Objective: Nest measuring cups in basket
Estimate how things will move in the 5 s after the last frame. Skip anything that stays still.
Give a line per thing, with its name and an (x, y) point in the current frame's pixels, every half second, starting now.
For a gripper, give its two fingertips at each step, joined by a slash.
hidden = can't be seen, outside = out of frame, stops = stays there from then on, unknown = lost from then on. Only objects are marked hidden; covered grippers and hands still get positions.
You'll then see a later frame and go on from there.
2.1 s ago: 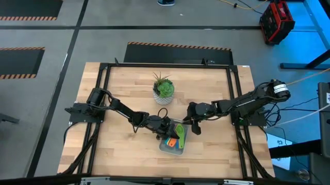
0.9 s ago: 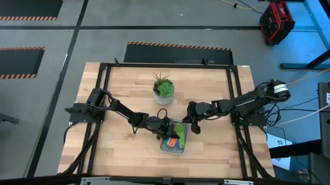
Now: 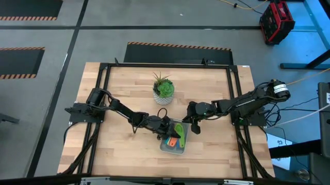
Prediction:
robot's left gripper: (176, 139)/(180, 138) (175, 140)/(180, 138) (173, 140)/(178, 138) (175, 139)/(180, 137) (174, 137)/(179, 136) (171, 136)/(177, 135) (169, 140)/(175, 139) (165, 137)/(171, 137) (163, 135)/(169, 136) (160, 113)/(164, 116) (150, 95)/(152, 103)

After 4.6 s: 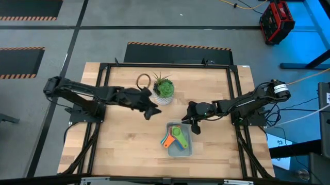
robot's left gripper: (159, 107)/(162, 112) (145, 91)/(145, 100) (133, 91)/(133, 101) (130, 95)/(131, 105) (127, 95)/(127, 105) (129, 98)/(130, 107) (129, 97)/(130, 106) (129, 97)/(130, 106) (128, 94)/(130, 103) (128, 91)/(131, 100) (130, 94)/(132, 103)
robot's right gripper: (182, 123)/(182, 120) (187, 115)/(186, 113) (213, 102)/(212, 99) (229, 99)/(227, 96) (236, 100)/(235, 97) (227, 101)/(227, 99) (211, 105)/(210, 103) (208, 102)/(208, 100) stops

